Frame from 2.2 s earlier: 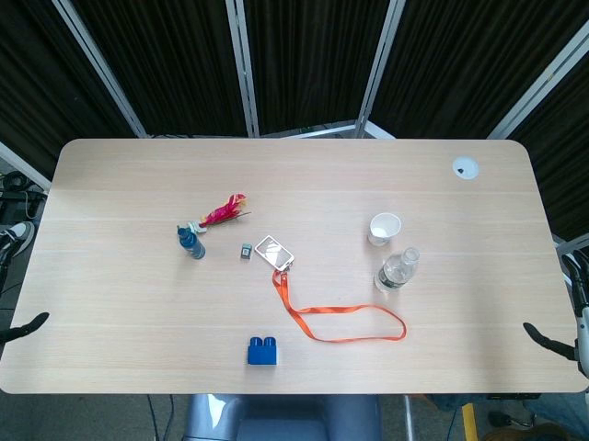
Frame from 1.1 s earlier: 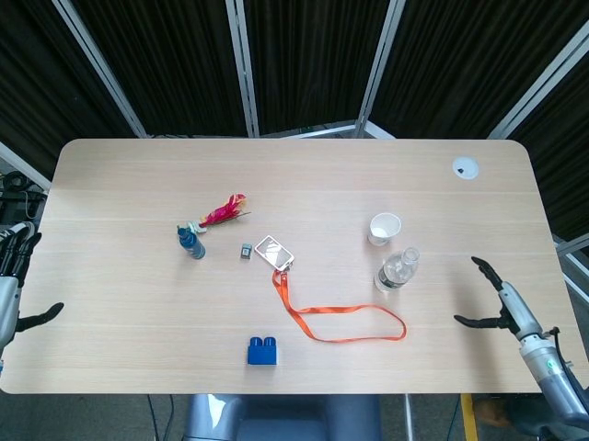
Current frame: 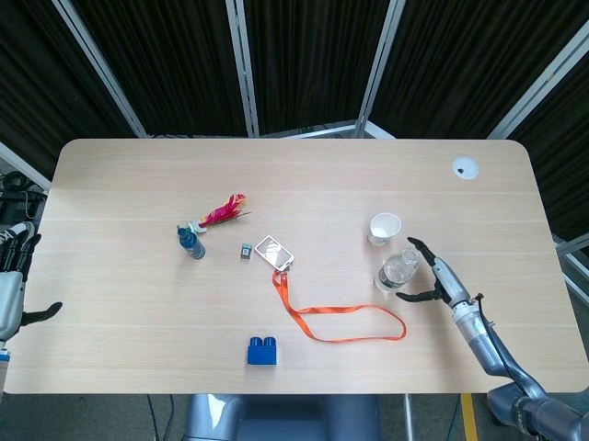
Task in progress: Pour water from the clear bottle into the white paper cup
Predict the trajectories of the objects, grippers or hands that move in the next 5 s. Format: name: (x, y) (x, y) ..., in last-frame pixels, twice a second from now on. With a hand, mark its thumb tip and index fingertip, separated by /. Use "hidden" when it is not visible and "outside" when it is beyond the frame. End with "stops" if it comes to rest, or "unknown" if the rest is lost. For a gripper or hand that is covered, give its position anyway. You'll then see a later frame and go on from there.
clear plastic bottle: (396, 271) (396, 271) (396, 271) (397, 270) (398, 269) (404, 263) (424, 239) (442, 224) (444, 225) (445, 224) (447, 221)
right robot hand: (397, 294)/(408, 238) (384, 282)/(400, 232) (382, 281)/(391, 239) (381, 280)/(386, 248) (384, 278)/(388, 255) (388, 269)/(391, 250) (408, 246)/(413, 224) (426, 234)/(433, 206) (430, 237)/(433, 209) (433, 236)/(433, 207) (436, 234)/(435, 205)

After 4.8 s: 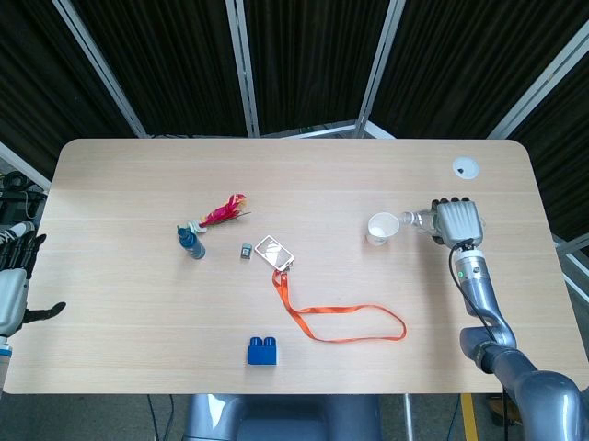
clear plastic bottle: (445, 222) (451, 220) (453, 219) (455, 218) (456, 218) (456, 217) (456, 216) (456, 216) (451, 214) (443, 212) (436, 218)
right robot hand: (433, 235)/(433, 207) (439, 232)/(438, 203) (442, 232)/(440, 201) (445, 231)/(443, 200) (446, 230)/(445, 198) (445, 229)/(444, 197) (445, 229)/(444, 196) (444, 229)/(443, 196) (440, 227)/(440, 195) (428, 224)/(437, 193) (418, 225)/(438, 197)

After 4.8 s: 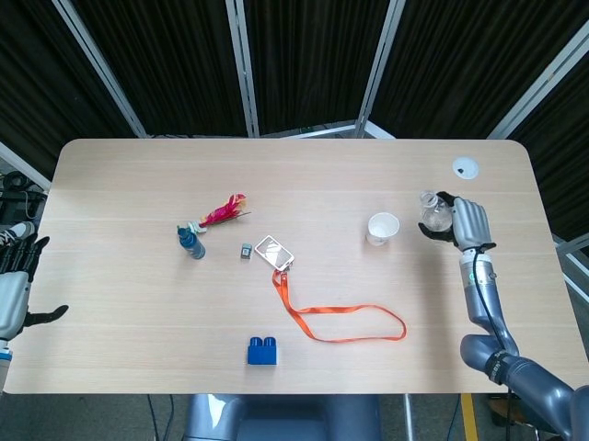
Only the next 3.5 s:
clear plastic bottle: (438, 215) (434, 222) (431, 231) (428, 237) (427, 239) (427, 242) stops
right robot hand: (419, 224)/(437, 194) (416, 227)/(438, 202) (413, 231)/(436, 210) (412, 236)/(429, 212) (410, 239)/(426, 206) (408, 245)/(433, 201) (413, 255)/(438, 203) (432, 268)/(455, 212)

